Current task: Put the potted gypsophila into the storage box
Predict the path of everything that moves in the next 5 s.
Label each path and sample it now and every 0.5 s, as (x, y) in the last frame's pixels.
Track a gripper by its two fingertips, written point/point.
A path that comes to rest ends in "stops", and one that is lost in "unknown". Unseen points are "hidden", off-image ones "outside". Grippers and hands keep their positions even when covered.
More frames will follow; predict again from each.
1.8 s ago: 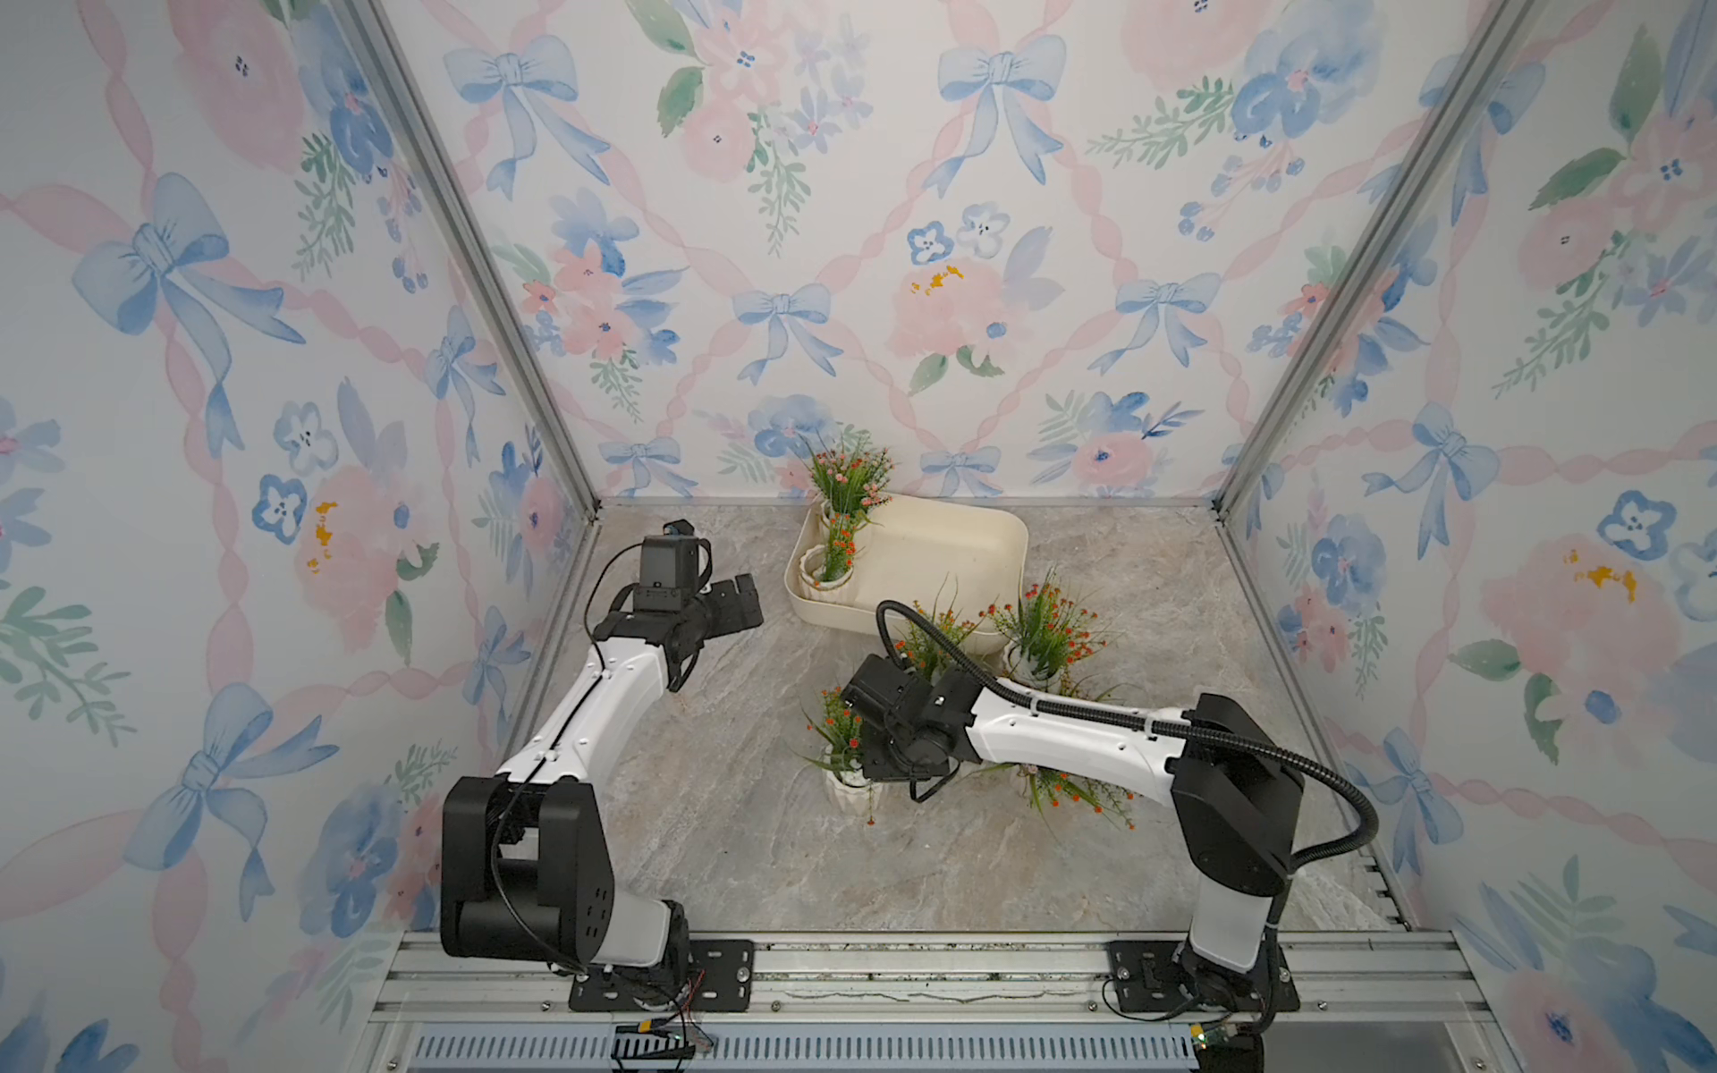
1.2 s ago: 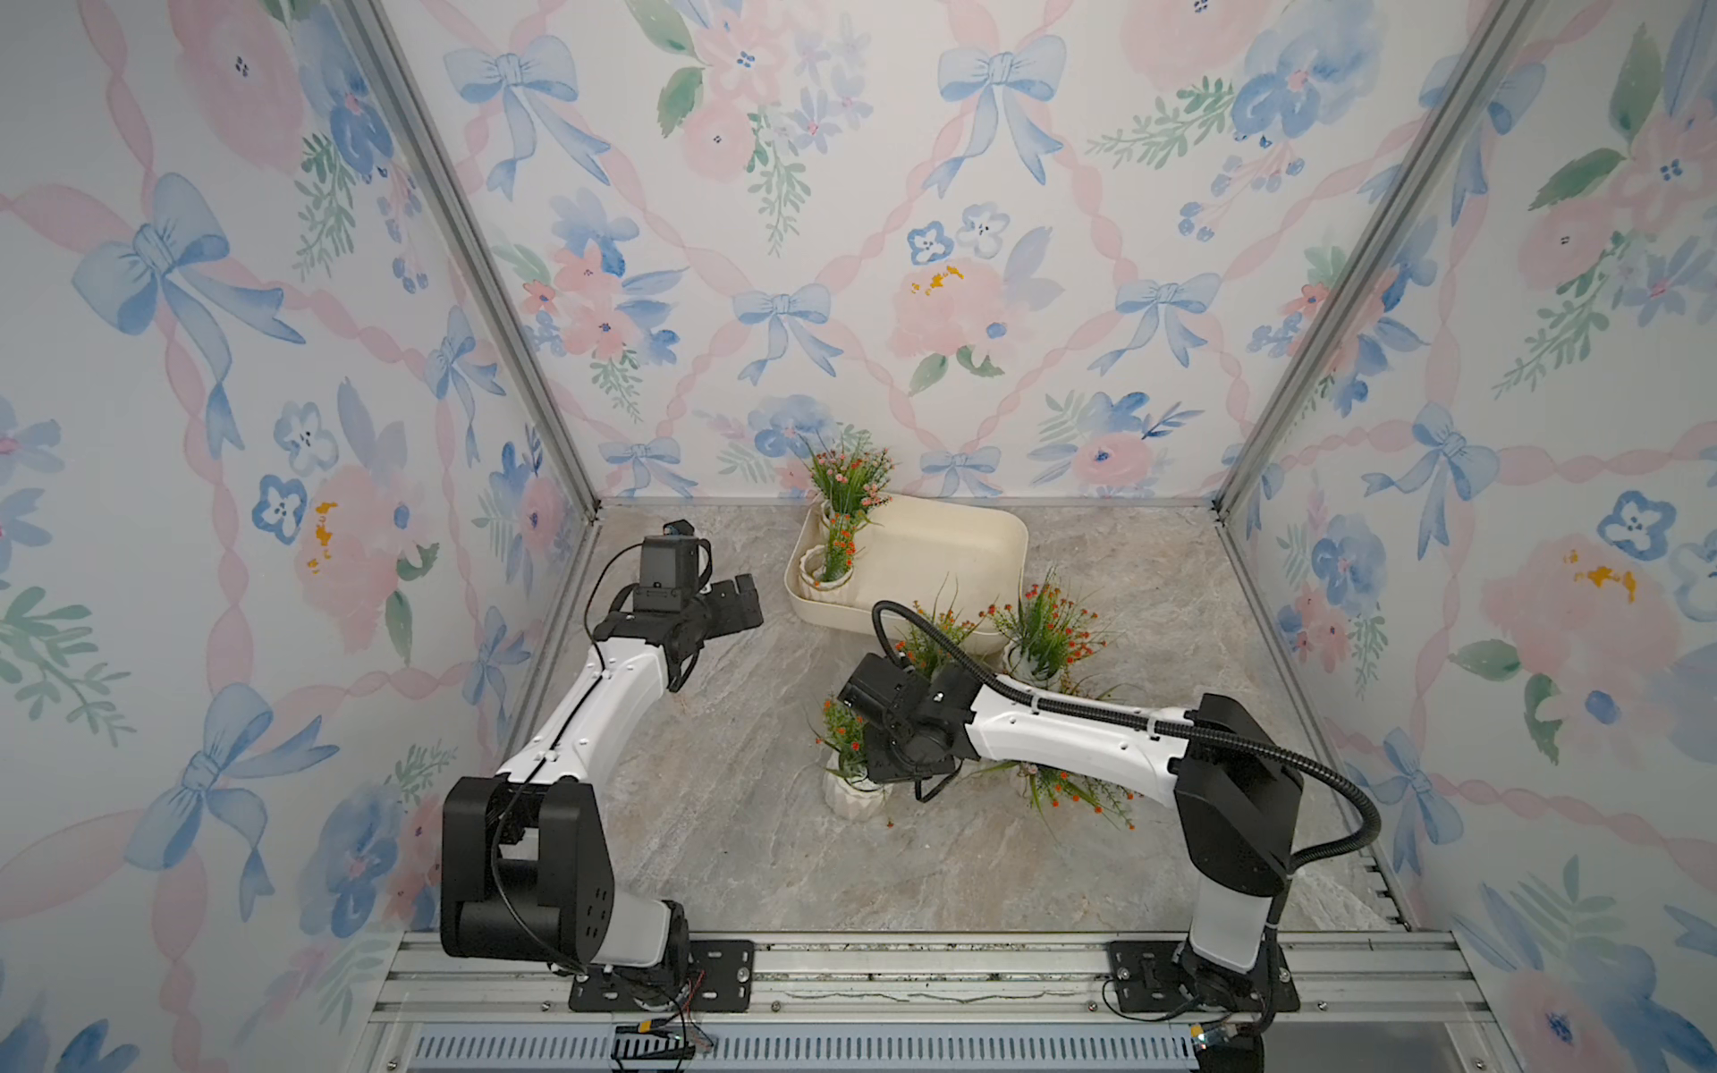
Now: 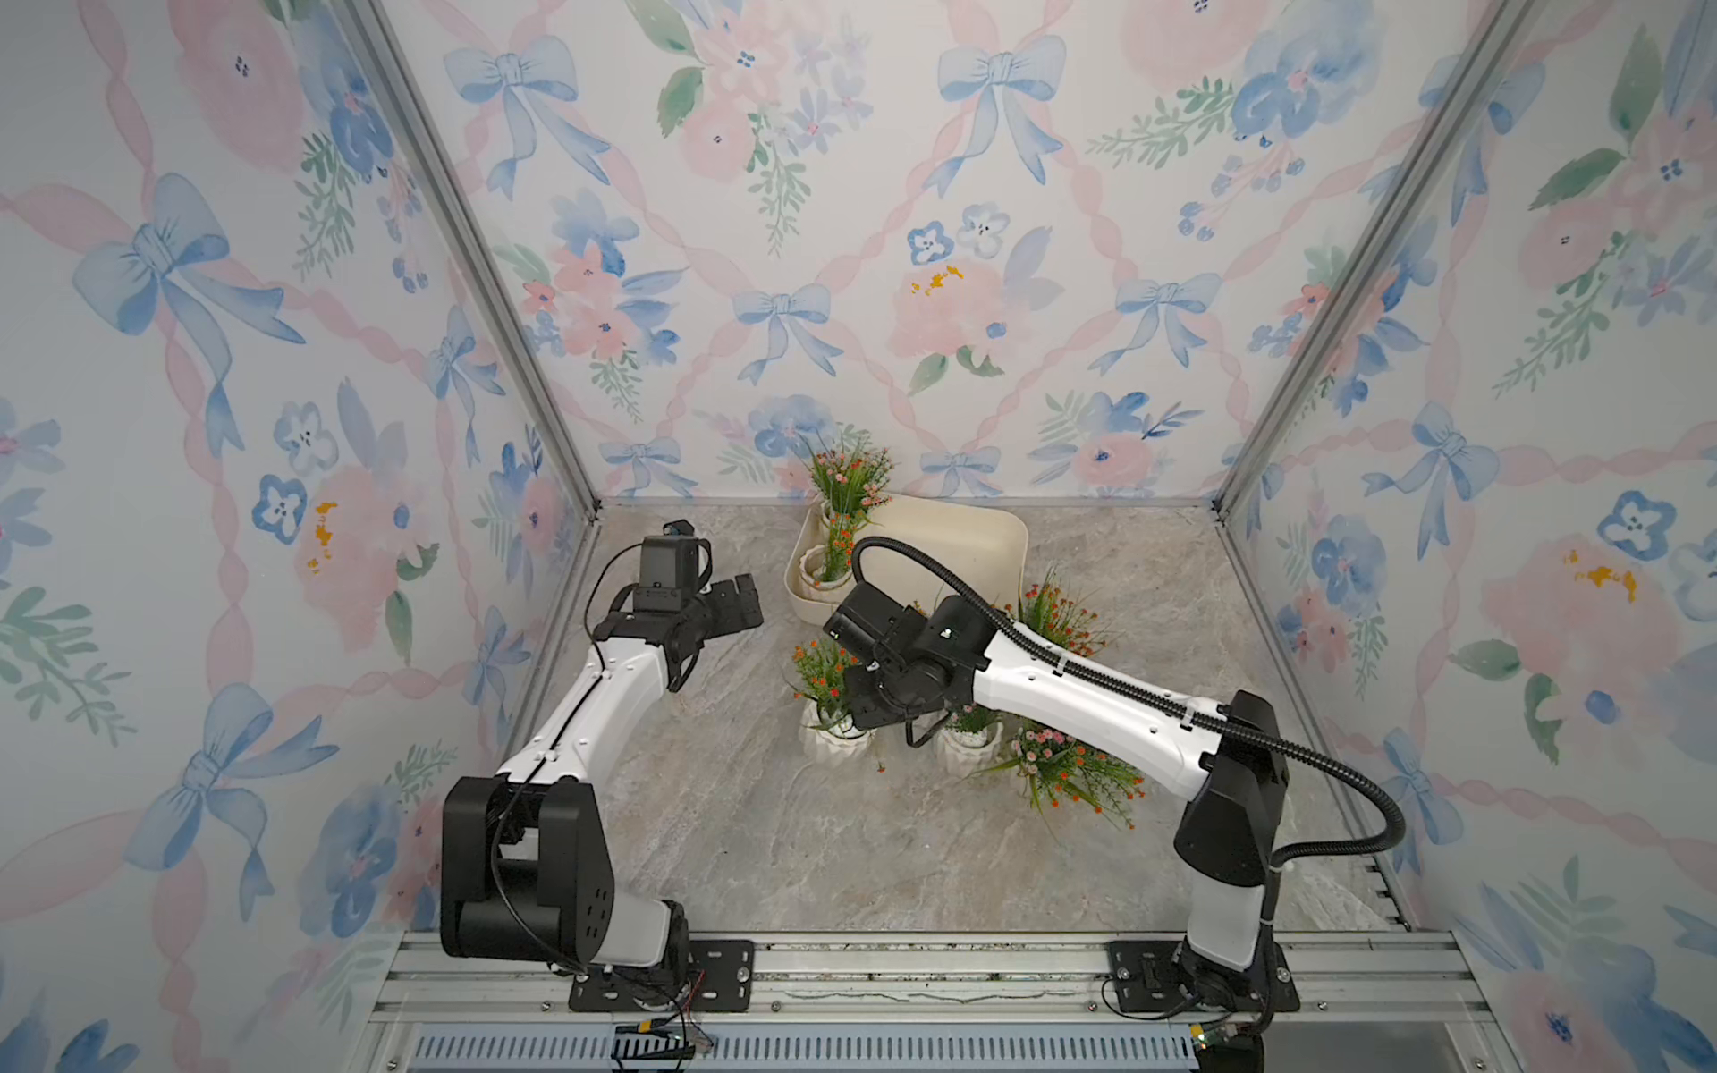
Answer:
white pot with orange-pink gypsophila: (829, 703) (869, 619) (926, 562) (978, 532) (984, 542) (981, 558) stops
robot's left gripper: (693, 612)/(755, 596) (693, 612)/(755, 596) (690, 612)/(753, 597) (690, 618)/(753, 603) (690, 622)/(752, 607) (690, 622)/(752, 607) (692, 623)/(754, 608) (729, 628)/(792, 618) (810, 657)/(871, 643) (841, 690)/(902, 680) (865, 680)/(918, 675)
robot's right gripper: (868, 705)/(876, 703) (898, 628)/(906, 628) (965, 558)/(972, 559) (1004, 546)/(1011, 548) (1006, 550)/(1015, 553) (998, 547)/(1007, 550) (998, 555)/(1007, 559) (1015, 547)/(1032, 553) (1077, 592)/(1139, 613) (1104, 648)/(1171, 673) (1101, 665)/(1168, 690)

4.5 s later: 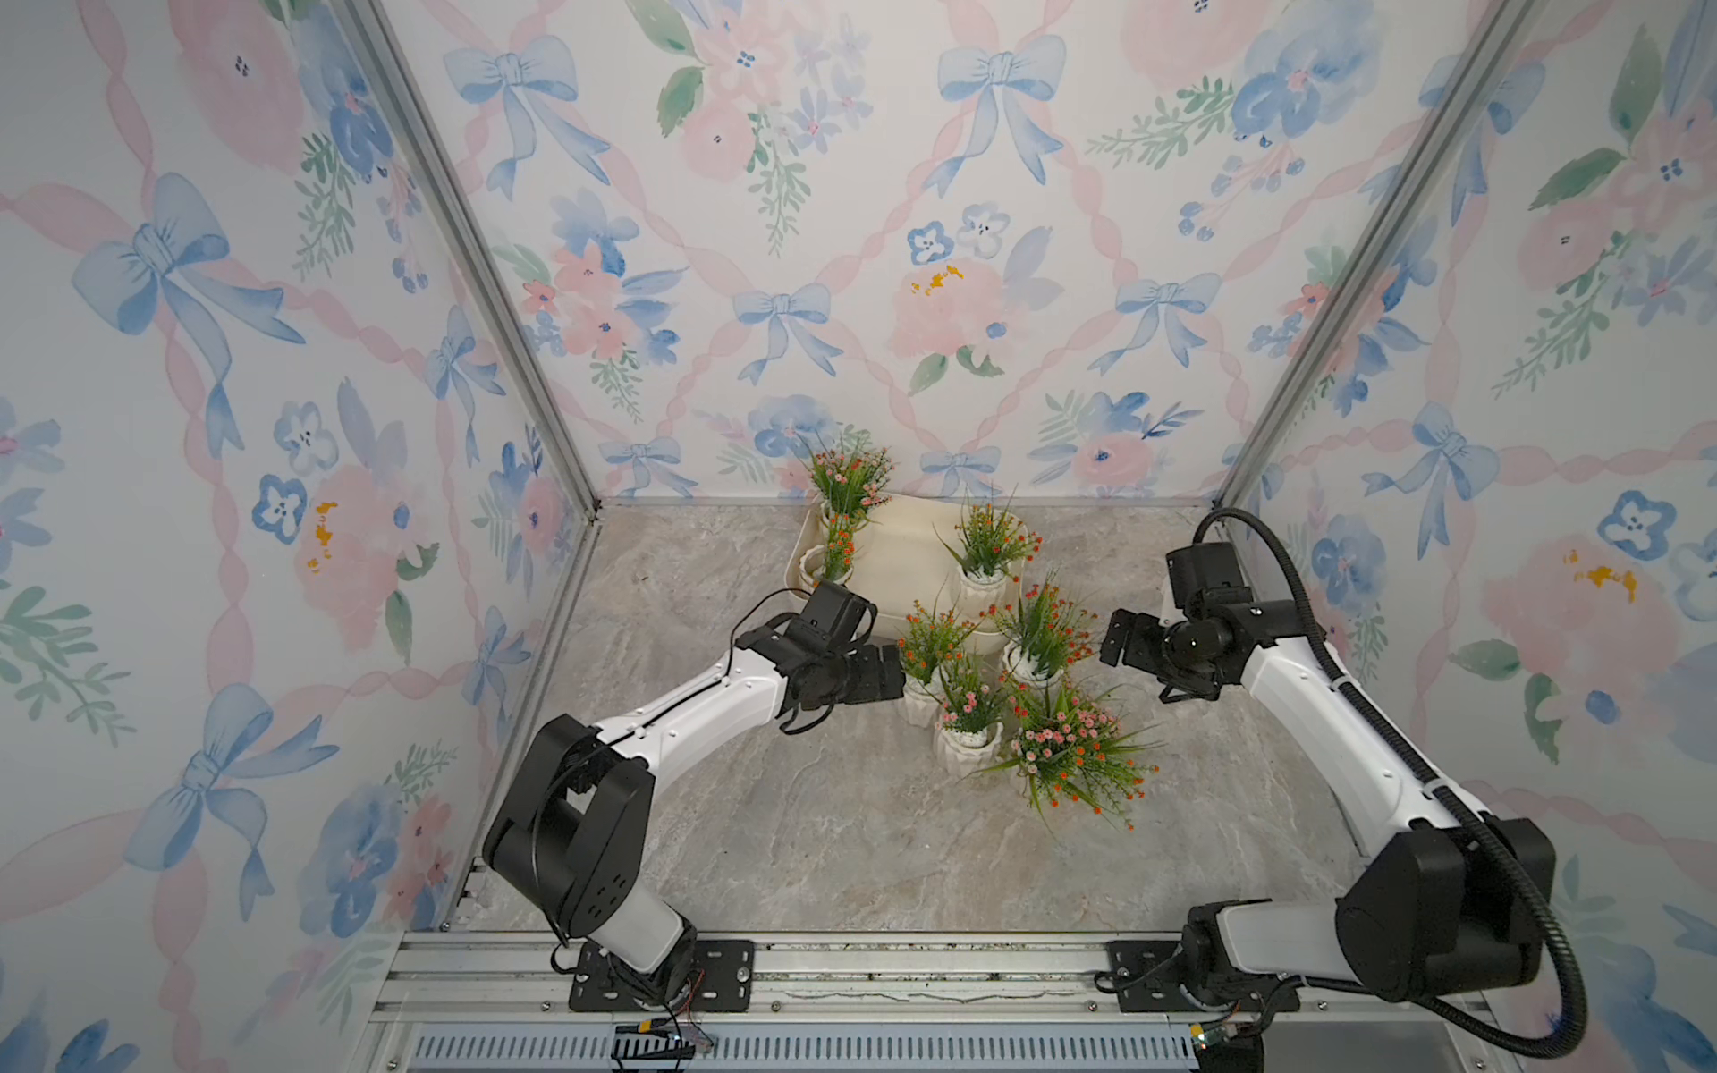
white pot with orange gypsophila: (928, 665) (928, 665) (928, 665) (928, 665) (928, 665) (928, 668) (918, 675) (911, 577) (904, 550) (896, 539) (899, 536)
robot's left gripper: (841, 690)/(902, 680) (865, 680)/(918, 675) (875, 681)/(913, 678) (895, 678)/(910, 678) (898, 675)/(902, 675) (899, 675)/(901, 675) (887, 677)/(890, 677) (876, 582)/(879, 582) (868, 546)/(870, 547) stops
robot's right gripper: (1104, 648)/(1171, 673) (1101, 665)/(1168, 690) (1105, 667)/(1170, 694) (1105, 668)/(1168, 694) (1101, 668)/(1161, 697) stops

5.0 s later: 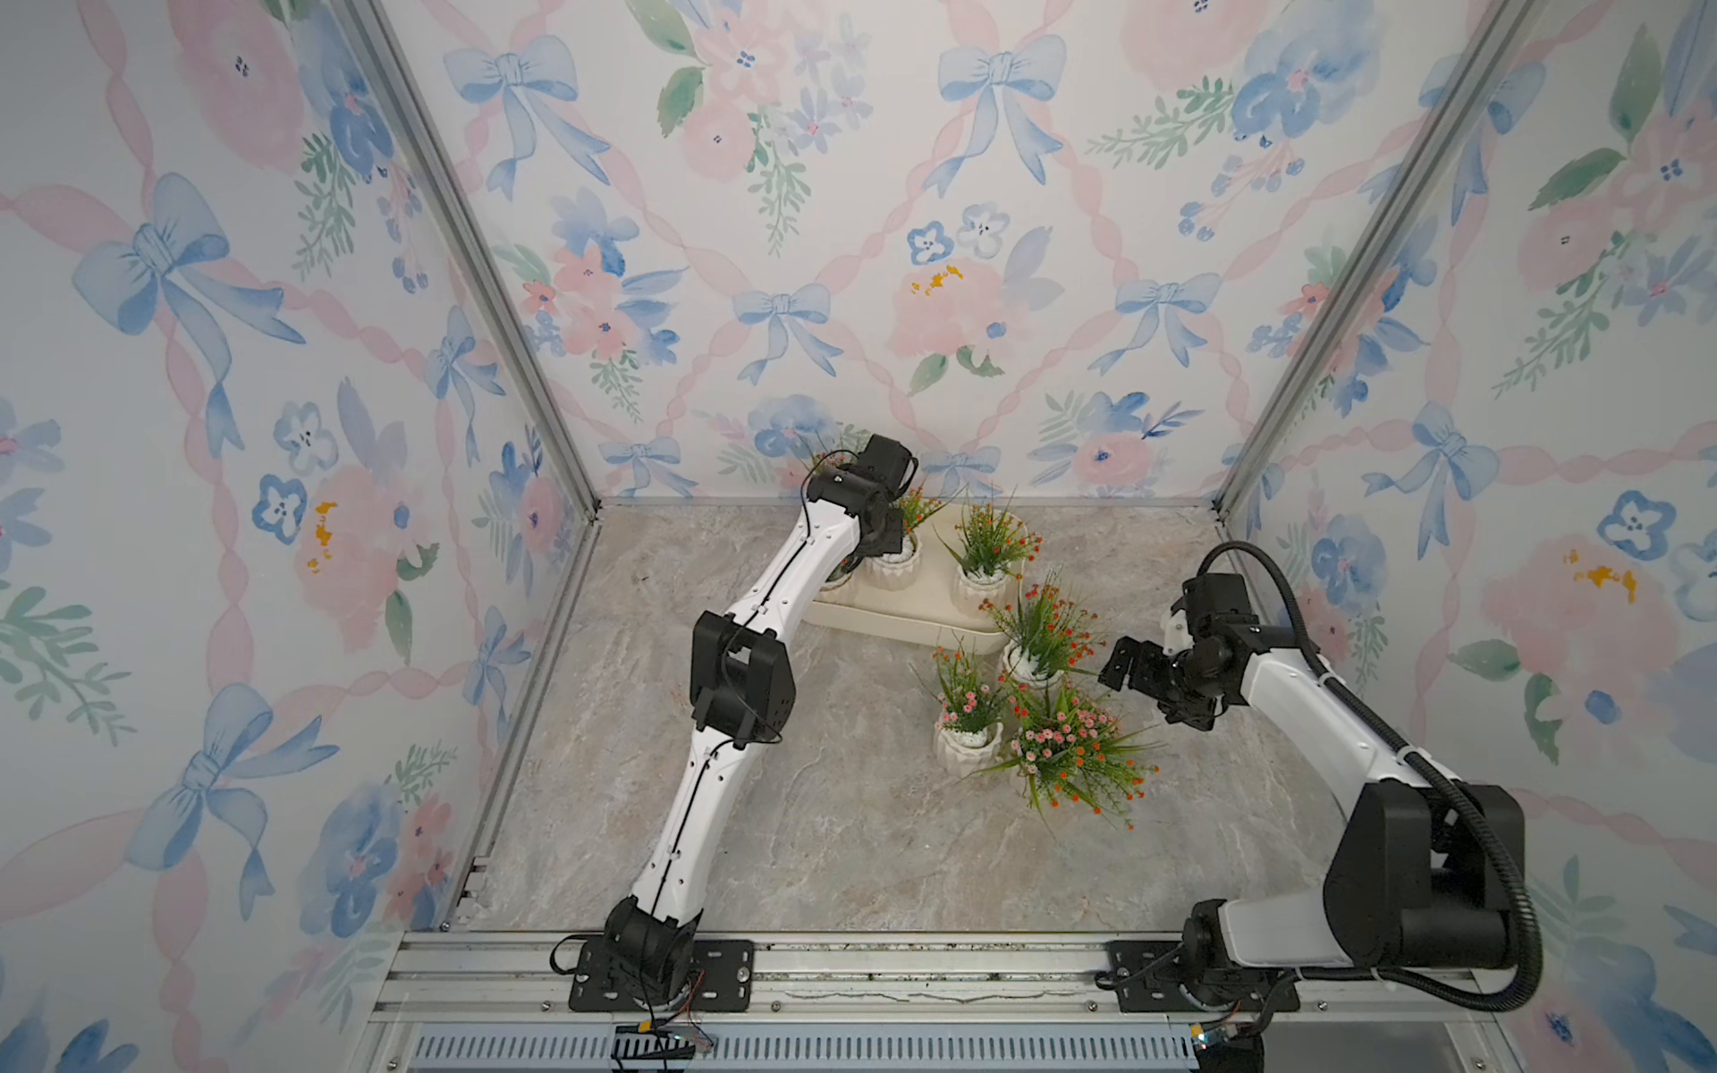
robot's left gripper: (871, 544)/(873, 544) (877, 535)/(879, 534) (875, 530)/(877, 529) (879, 537)/(880, 536) (876, 533)/(884, 529) (873, 526)/(889, 518) (856, 499)/(913, 477) (808, 558)/(879, 545) (835, 700)/(904, 706) (870, 742)/(932, 748) (891, 737)/(950, 739)

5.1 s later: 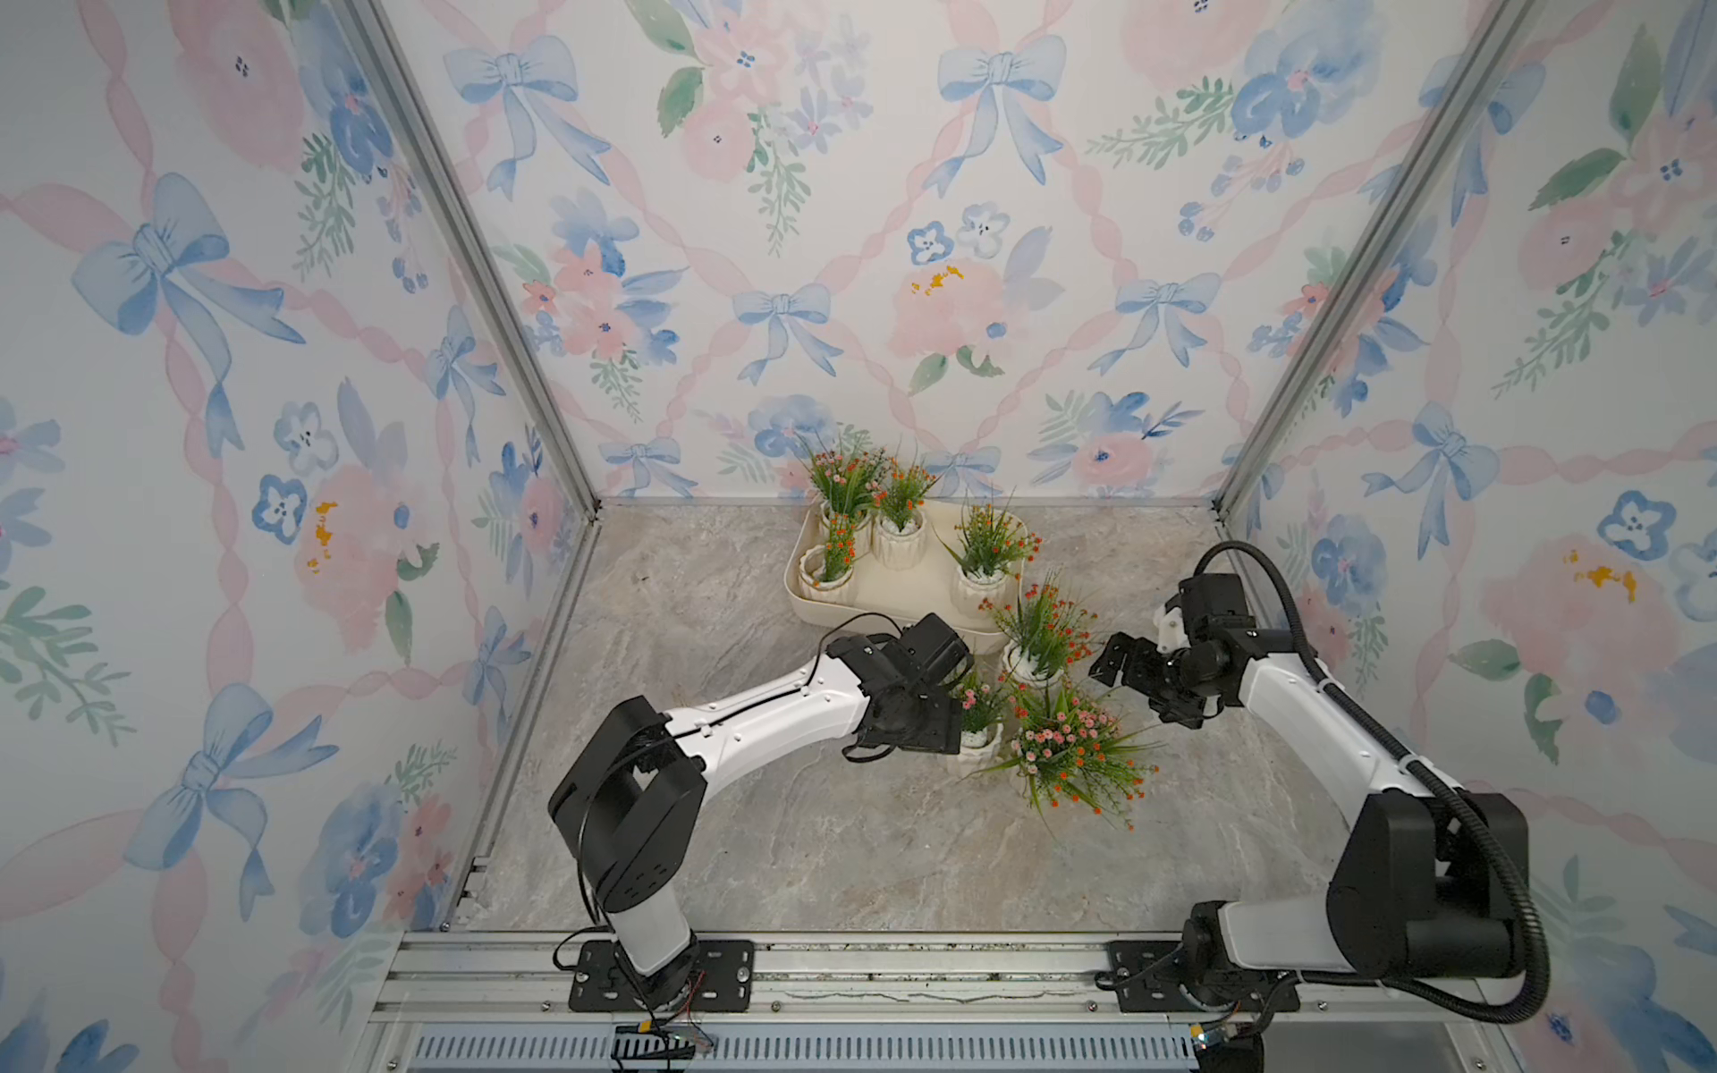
white pot with pink gypsophila: (969, 716) (969, 716) (969, 716) (969, 716) (969, 719) (966, 724) (963, 730) (963, 730) (948, 720) (938, 643) (941, 552)
robot's left gripper: (894, 737)/(952, 740) (901, 730)/(955, 730) (911, 733)/(953, 733) (923, 732)/(948, 732) (927, 732)/(945, 733) (932, 734)/(943, 734) (929, 732)/(935, 732) (928, 731)/(934, 731) (911, 726)/(917, 726) (900, 660)/(906, 660) (907, 549)/(913, 548)

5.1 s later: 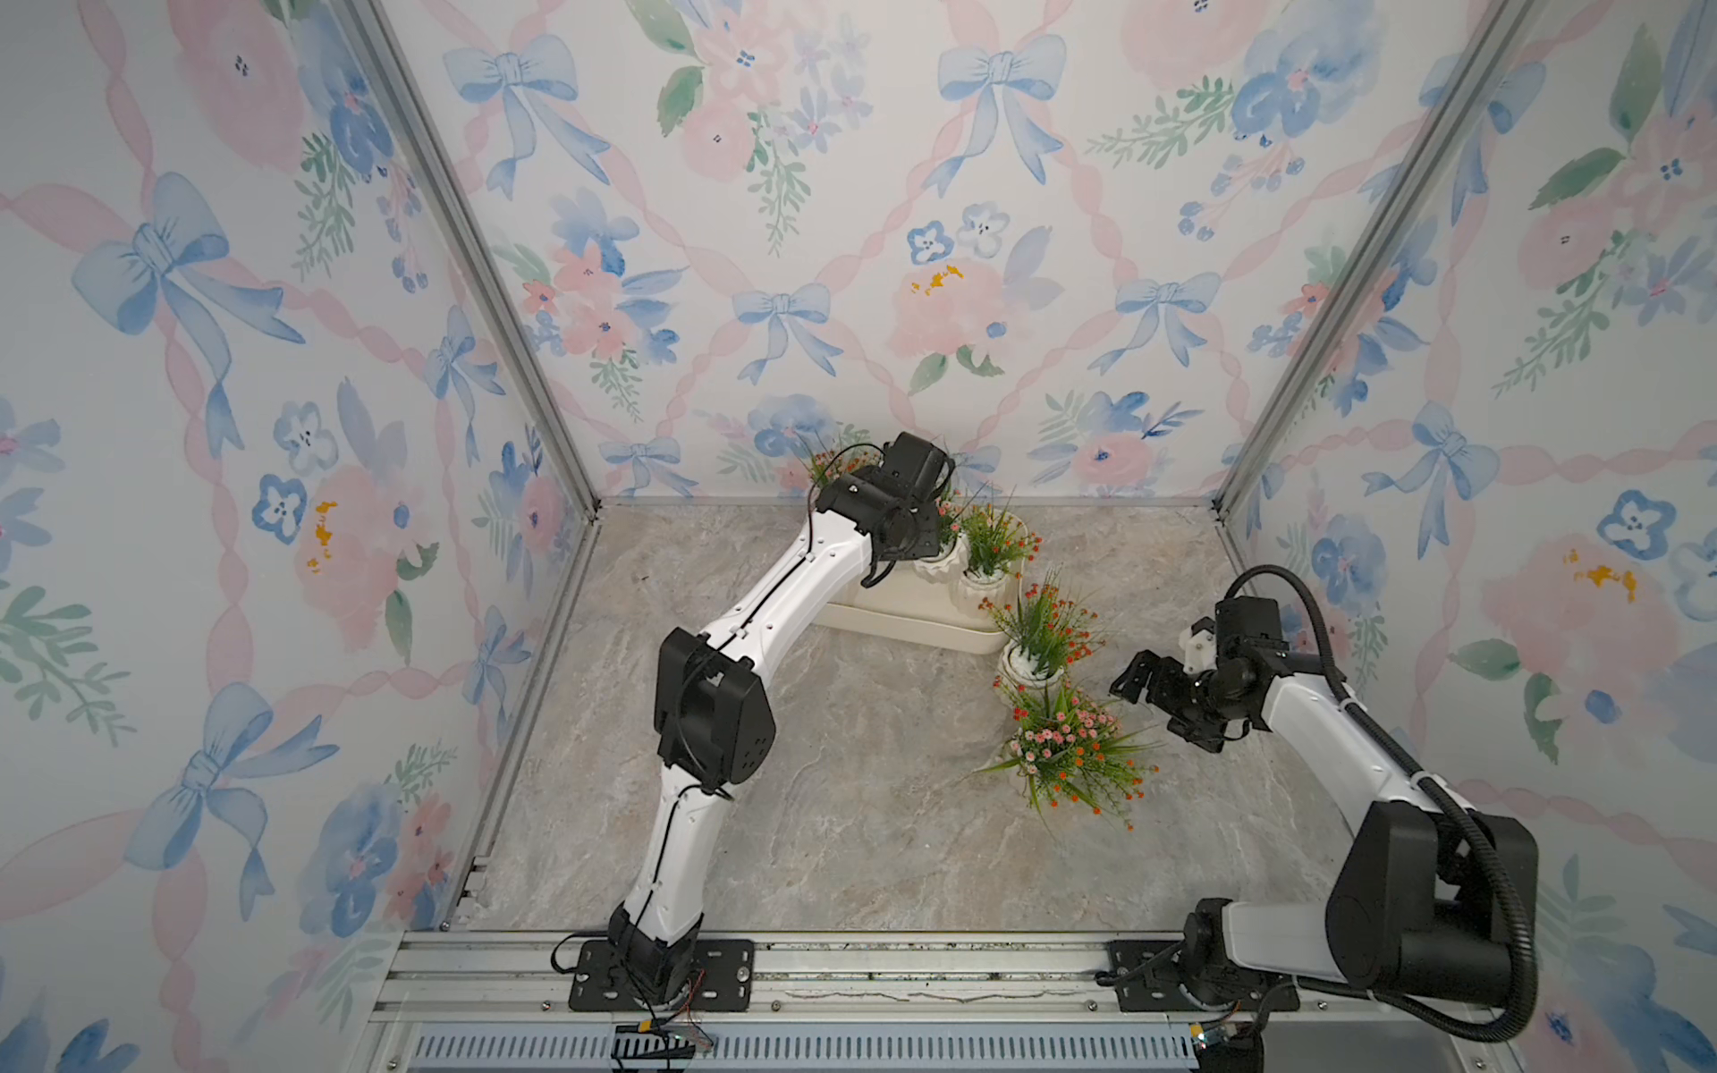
white pot with pink gypsophila: (942, 539) (931, 512) (930, 504) (938, 508) (950, 518) stops
robot's left gripper: (907, 541)/(912, 541) (902, 515)/(907, 515) (900, 506)/(905, 505) (922, 514)/(927, 513) (930, 523)/(935, 522) (928, 529)/(933, 528) (929, 530)/(934, 528) (927, 527)/(943, 522) (926, 526)/(945, 521) (885, 506)/(946, 495) (834, 556)/(902, 551)

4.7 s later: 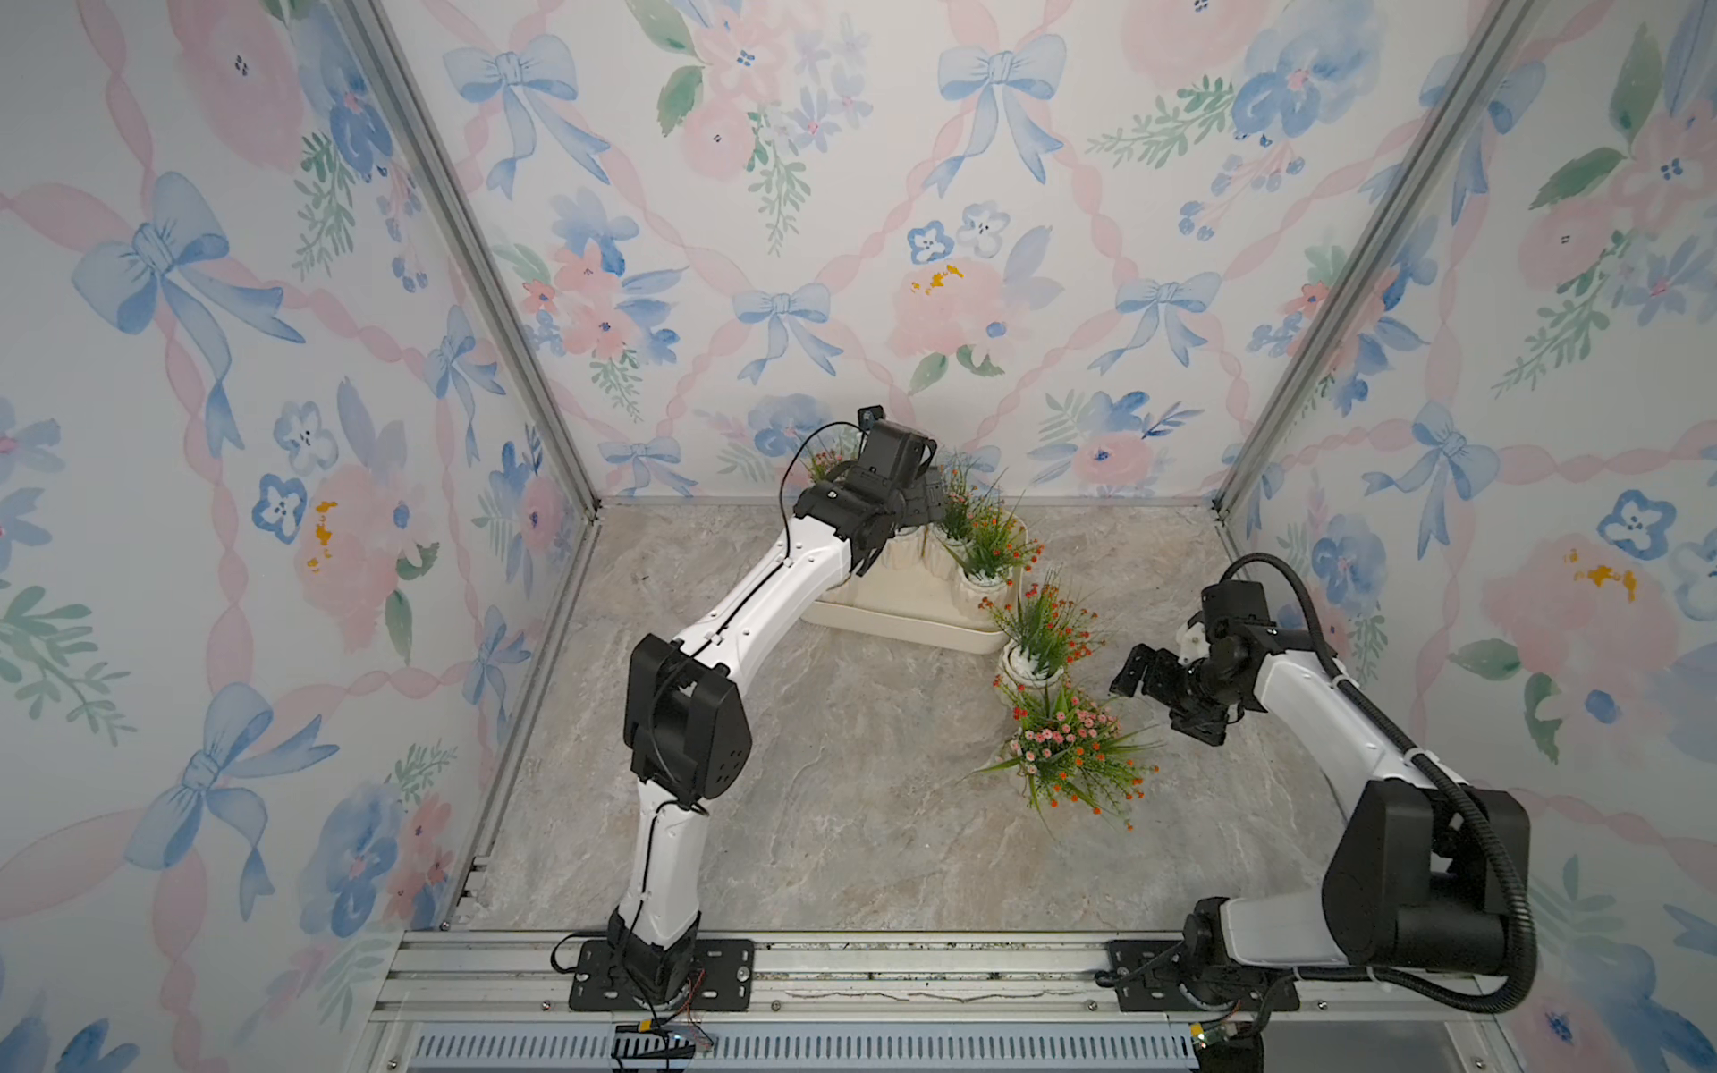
robot's left gripper: (865, 501)/(930, 490) (838, 603)/(907, 605) (879, 656)/(946, 656) (927, 659)/(992, 658) (948, 673)/(1010, 671) (953, 665)/(1011, 662) (954, 658)/(1006, 654) (951, 658)/(998, 654) (957, 653)/(1001, 649) (969, 653)/(996, 650) (982, 654)/(990, 654)
robot's right gripper: (1111, 689)/(1169, 724) (1102, 684)/(1161, 720) (1081, 670)/(1139, 703) (1066, 671)/(1124, 703) (1052, 673)/(1110, 702) (1053, 679)/(1112, 708) (1068, 681)/(1128, 709) (1082, 693)/(1144, 722) stops

